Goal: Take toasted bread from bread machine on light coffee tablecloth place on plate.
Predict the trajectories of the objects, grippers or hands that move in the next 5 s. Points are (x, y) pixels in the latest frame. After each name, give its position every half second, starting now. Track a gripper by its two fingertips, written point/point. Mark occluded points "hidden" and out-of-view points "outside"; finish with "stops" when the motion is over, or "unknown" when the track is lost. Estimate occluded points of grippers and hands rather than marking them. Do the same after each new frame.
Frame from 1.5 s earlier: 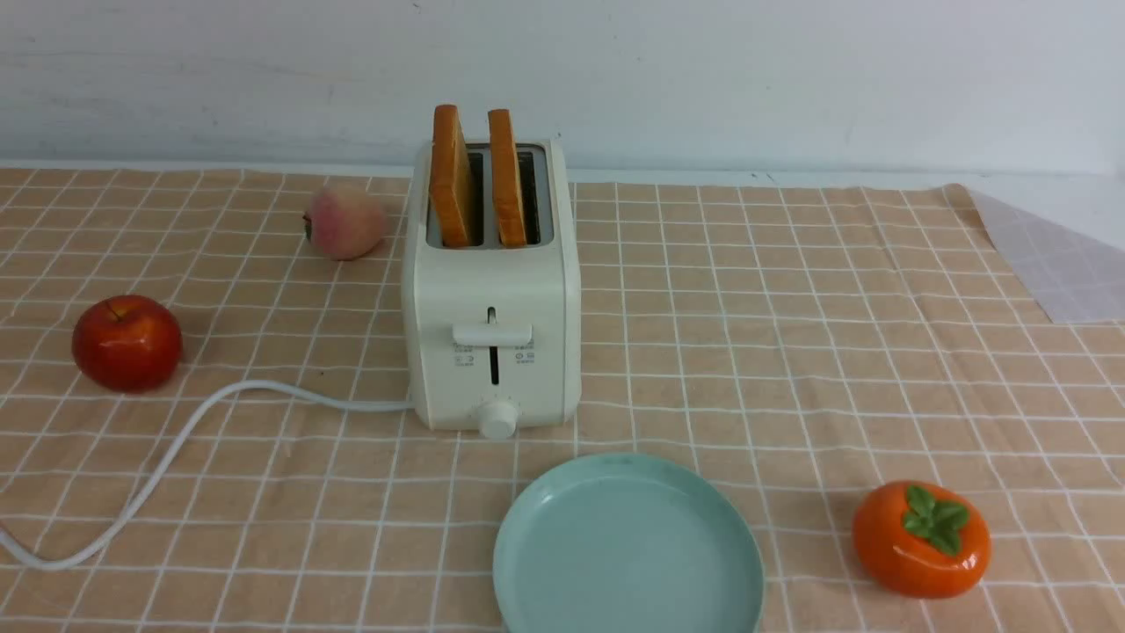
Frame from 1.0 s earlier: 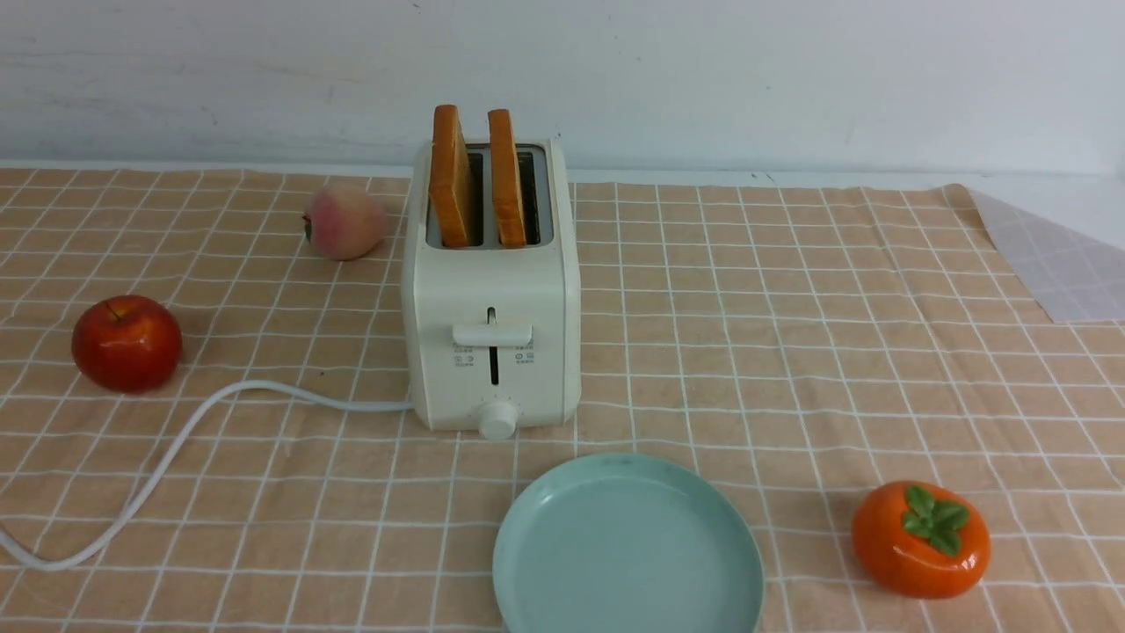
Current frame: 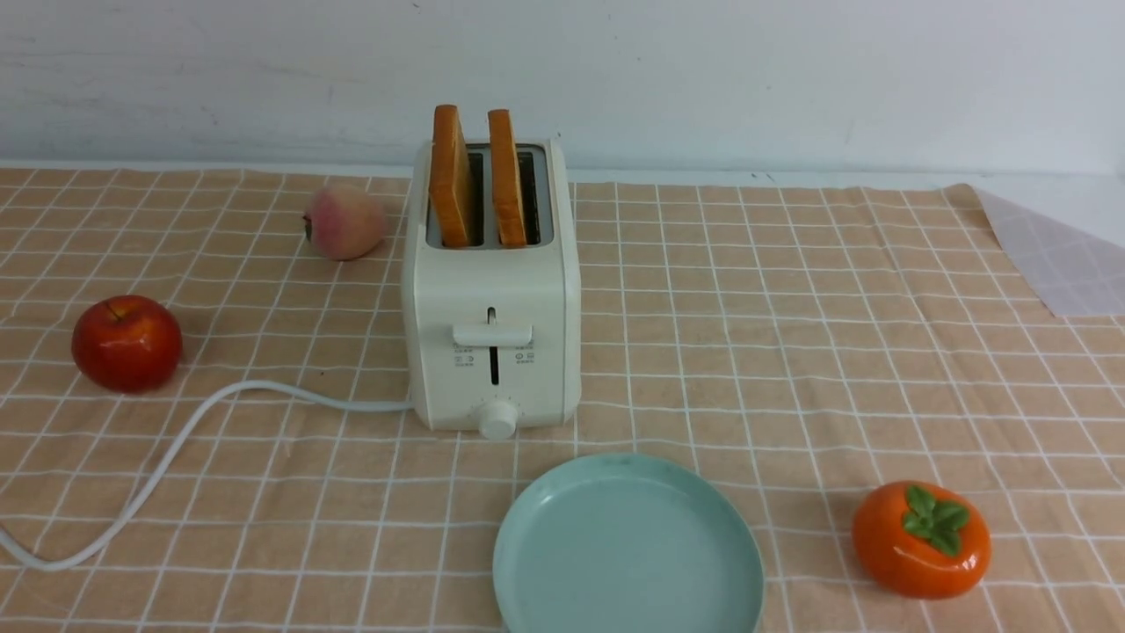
slice of toast: (508, 181) (508, 181) (508, 181) (508, 181) (508, 181) (508, 181) (508, 181) (508, 181) (515, 182) (521, 180) (733, 62)
robot's left gripper: outside outside outside outside outside outside/(1, 263) (1, 524)/(50, 495) (0, 628)/(56, 597) outside outside outside/(90, 607)
robot's right gripper: outside outside outside outside outside (960, 355)/(996, 366) (660, 262)/(706, 259) (453, 148)/(517, 136) (488, 182)/(545, 173) (505, 158)/(520, 157) outside

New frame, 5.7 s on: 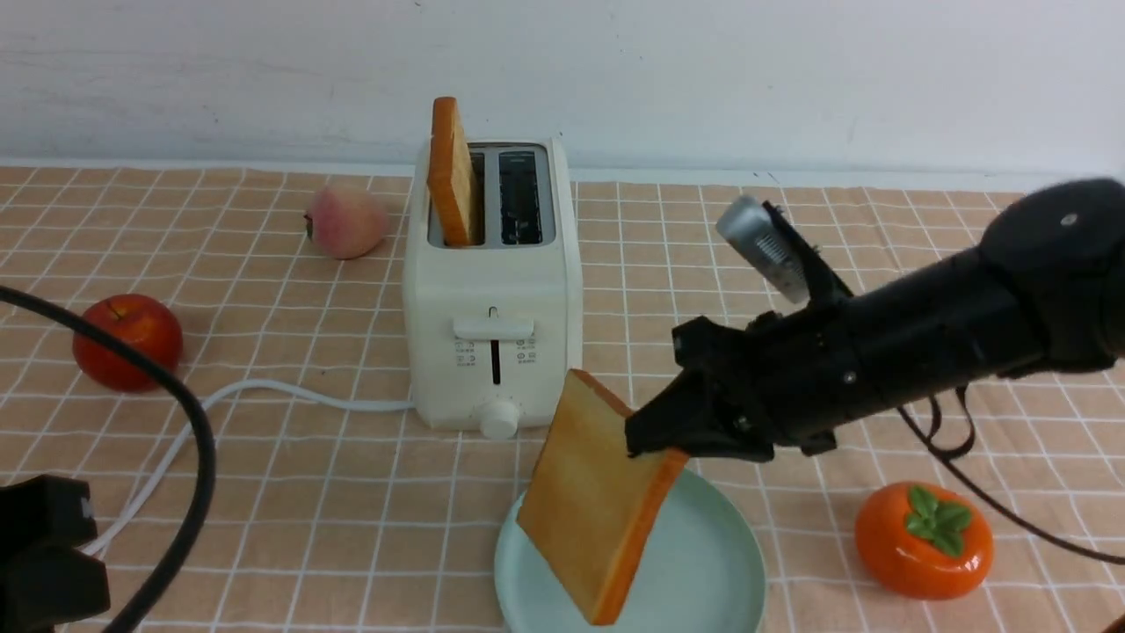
slice of toast: (599, 496) (607, 526) (614, 557) stops
slice of toast: (452, 174) (452, 174) (452, 174) (452, 174) (450, 172) (292, 77) (375, 331) (530, 533) (582, 519) (566, 533) (562, 536)
robot's left gripper: (40, 618)/(96, 591) (58, 595)/(111, 568) (222, 281)/(265, 256) (387, 135)/(470, 119) (433, 180)/(482, 176) outside (272, 356)/(290, 356) (562, 500)/(572, 498) (527, 494)/(583, 483) (258, 452)/(316, 425) (270, 378)/(270, 378)
robot's right gripper: (630, 436)/(641, 441) (622, 507)/(676, 513) (759, 309)/(830, 297) (846, 295)/(910, 279) (858, 306)/(922, 288) (872, 308)/(937, 287) (870, 309)/(934, 288) (855, 306)/(919, 289) (855, 307)/(918, 289) (862, 319)/(919, 302) (932, 428)/(932, 428)

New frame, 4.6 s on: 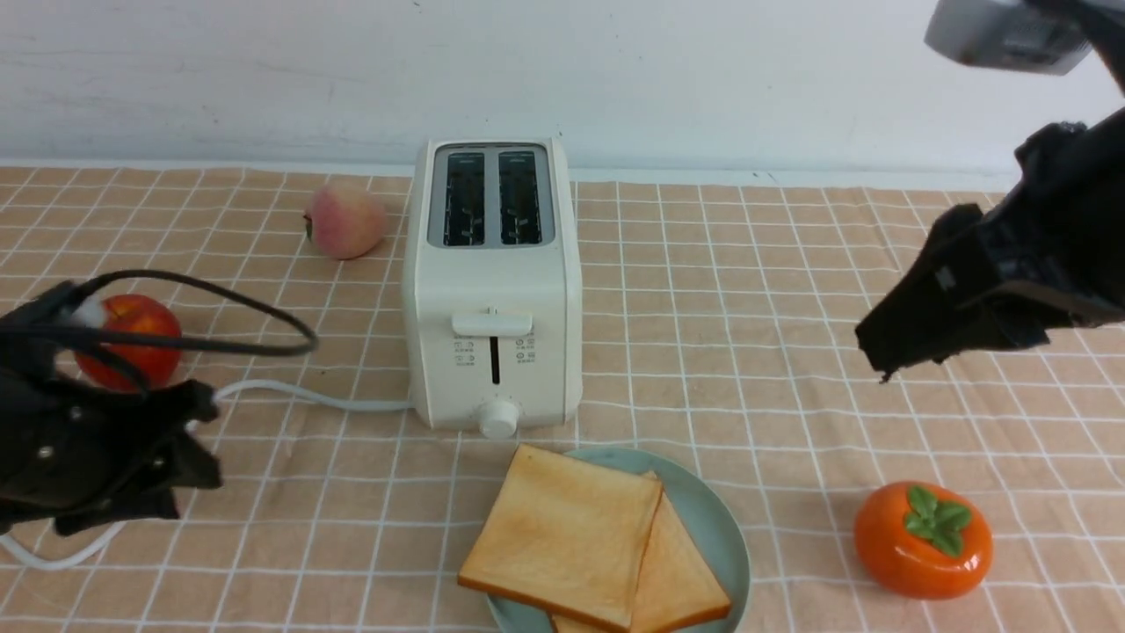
robot's left gripper: (200, 482)/(248, 458) (314, 426)/(314, 426) (320, 545)/(320, 545) outside outside outside outside outside stops
robot's right gripper: (862, 342)/(912, 327) (950, 449)/(950, 449) (1078, 438)/(1078, 438) outside outside outside outside outside outside outside outside

